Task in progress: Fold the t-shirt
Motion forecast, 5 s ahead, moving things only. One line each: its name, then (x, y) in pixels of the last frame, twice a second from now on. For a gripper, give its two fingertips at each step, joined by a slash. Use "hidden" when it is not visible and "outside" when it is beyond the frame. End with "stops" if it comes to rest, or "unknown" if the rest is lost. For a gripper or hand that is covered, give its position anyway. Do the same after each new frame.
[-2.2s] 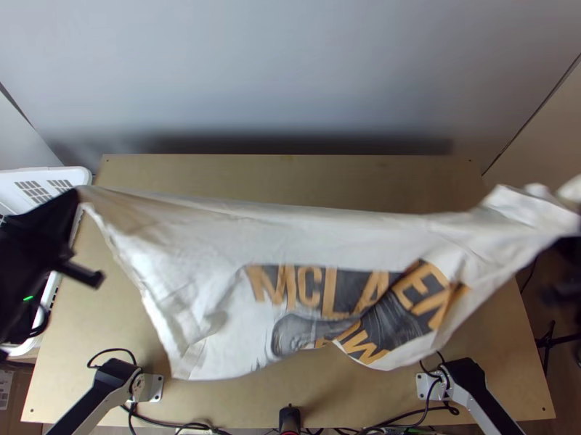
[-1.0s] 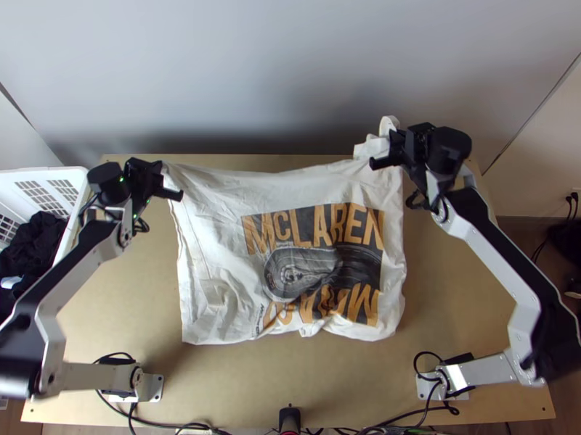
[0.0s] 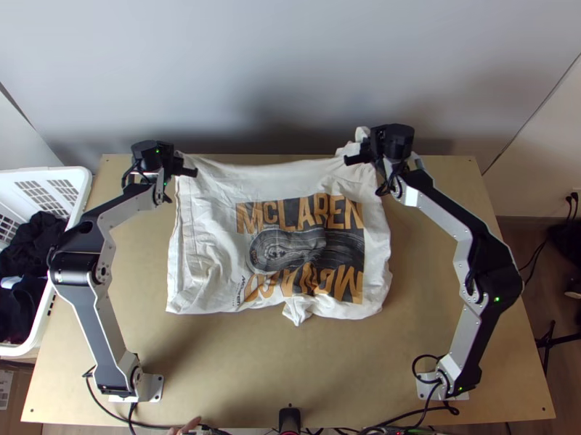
robot's left gripper: (173, 153)/(178, 154) (163, 153)/(186, 158) (154, 217)/(178, 226) (172, 270)/(193, 279) (187, 275)/(208, 284) (195, 274)/(201, 276) (184, 257)/(184, 257) (155, 234)/(155, 234) (143, 241)/(171, 244) (142, 268)/(171, 272) (144, 286)/(173, 290)
robot's right gripper: (363, 136)/(364, 136) (355, 145)/(386, 138) (366, 158)/(399, 151) (375, 185)/(410, 177) (381, 197)/(417, 188) (383, 203)/(418, 194) (380, 209)/(415, 198) (358, 236)/(391, 219) (336, 270)/(363, 246) (313, 322)/(332, 289) (294, 333)/(309, 300)

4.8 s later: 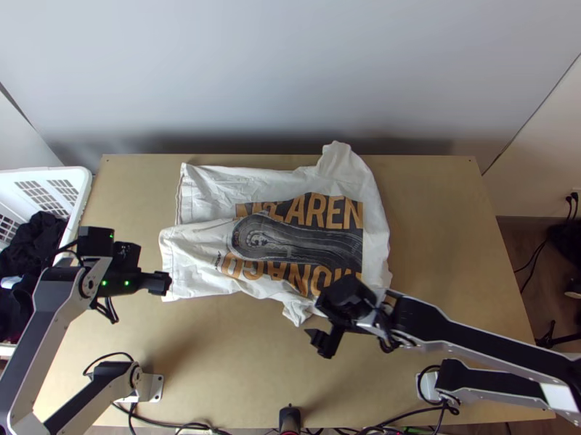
white printed t-shirt: (280, 235) (280, 235) (280, 235) (280, 234) (281, 234) (281, 233) (281, 230) (282, 223) (280, 218) stops
robot's left gripper: (143, 279)/(172, 284) (146, 296)/(174, 300) (156, 299)/(182, 304) (173, 295)/(174, 295) (174, 287)/(174, 287) (176, 284)/(176, 284) (176, 282)/(177, 282) (173, 279)/(174, 279) (173, 281)/(173, 281) stops
robot's right gripper: (302, 333)/(317, 299) (284, 329)/(300, 297) (282, 326)/(298, 294) (283, 328)/(299, 297) (283, 337)/(298, 306) (288, 317)/(300, 297) (308, 277)/(308, 277) (328, 243)/(328, 243) (306, 204)/(306, 204) (284, 213)/(302, 199) (301, 237)/(326, 217)

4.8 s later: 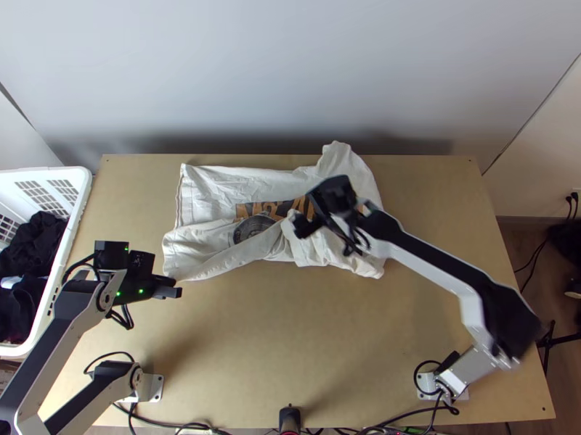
white printed t-shirt: (279, 217) (279, 217) (279, 217) (279, 217) (279, 217) (279, 217) (279, 215) (281, 214) (284, 209) (290, 211) (297, 214)
robot's left gripper: (174, 285)/(174, 285) (174, 284)/(174, 284) (173, 285)/(174, 285) (175, 285)/(176, 285) (176, 285)/(176, 285) (176, 284)/(177, 284) (177, 282)/(177, 282) (171, 263)/(171, 263) (161, 257)/(161, 257) (158, 259)/(159, 259) (153, 251)/(154, 251)
robot's right gripper: (292, 214)/(318, 195) (304, 273)/(327, 251) (297, 288)/(316, 263) (296, 276)/(315, 249) (287, 284)/(304, 257) (289, 274)/(306, 251) (304, 244)/(304, 243) (337, 207)/(338, 206) (378, 184)/(379, 184) (405, 213)/(406, 212) (425, 235)/(427, 235)

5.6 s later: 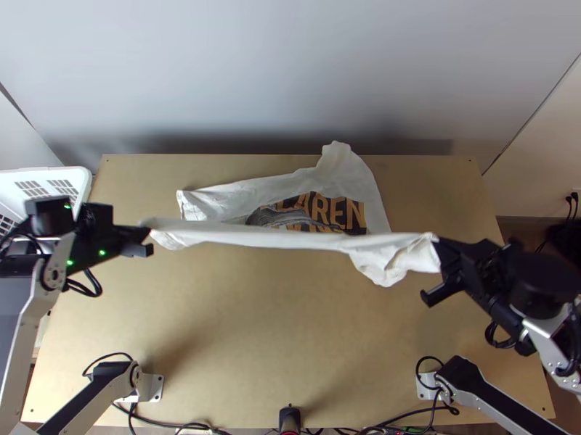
white printed t-shirt: (304, 215) (303, 199) (260, 197) (271, 229) (281, 272) (277, 293) (254, 233) (264, 217) (265, 219) (262, 226) (260, 234)
robot's left gripper: (148, 231)/(149, 231) (102, 173)/(103, 173) outside/(0, 122) outside outside outside (21, 150)/(22, 150) (117, 143)/(118, 144) (154, 142)/(155, 142) (160, 148)/(161, 148) (162, 156)/(187, 164)
robot's right gripper: (431, 237)/(432, 237) (462, 173)/(464, 172) (548, 122)/(550, 121) outside outside outside (500, 137)/(502, 136) (432, 113)/(433, 113) (393, 125)/(395, 124) (367, 137)/(368, 136) (343, 150)/(370, 140)

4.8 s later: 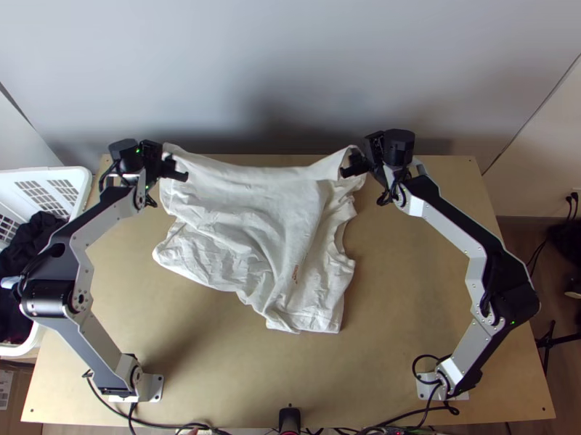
white printed t-shirt: (260, 233) (261, 235) (261, 235) (261, 235) (262, 235) (265, 235) (266, 235) (266, 234) (266, 228) (266, 221) (271, 230)
robot's left gripper: (164, 153)/(177, 157) (146, 179)/(173, 186) (139, 245)/(165, 253) (153, 262)/(177, 270) (162, 260)/(171, 263) (164, 228)/(164, 228) (161, 206)/(161, 206) (159, 198)/(159, 198) (155, 200)/(155, 200) (153, 215)/(153, 215) (159, 242)/(159, 242)
robot's right gripper: (348, 148)/(365, 141) (350, 153)/(381, 142) (350, 185)/(382, 171) (339, 234)/(367, 213) (336, 255)/(363, 232) (311, 290)/(331, 261) (280, 330)/(293, 297) (270, 342)/(281, 311) (278, 316)/(281, 309) (312, 270)/(312, 270) (349, 276)/(349, 275)

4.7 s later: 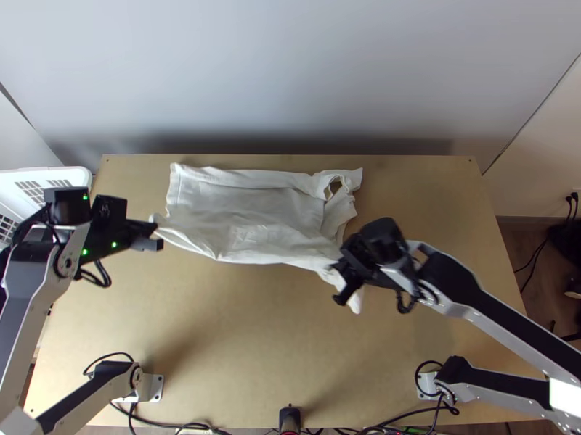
white printed t-shirt: (266, 218) (272, 234) (277, 242) (281, 250) (283, 254) (283, 254) (283, 254) (284, 254) (284, 260) (283, 269) (285, 276)
robot's left gripper: (157, 227)/(157, 227) (159, 258)/(159, 258) (173, 262)/(173, 262) (175, 263)/(184, 266) (153, 277)/(175, 284) (171, 265)/(192, 272) (182, 272)/(197, 276) (183, 272)/(183, 272) (169, 312)/(169, 312) (162, 314)/(162, 314) (156, 335)/(156, 335)
robot's right gripper: (331, 265)/(331, 265) (358, 298)/(358, 297) (341, 310)/(342, 309) (334, 287)/(335, 287) (337, 287)/(338, 286) (337, 286)/(338, 285) (339, 284)/(339, 283) (341, 284)/(342, 283) (355, 316)/(355, 315) (358, 344)/(358, 343) (341, 353)/(343, 348)

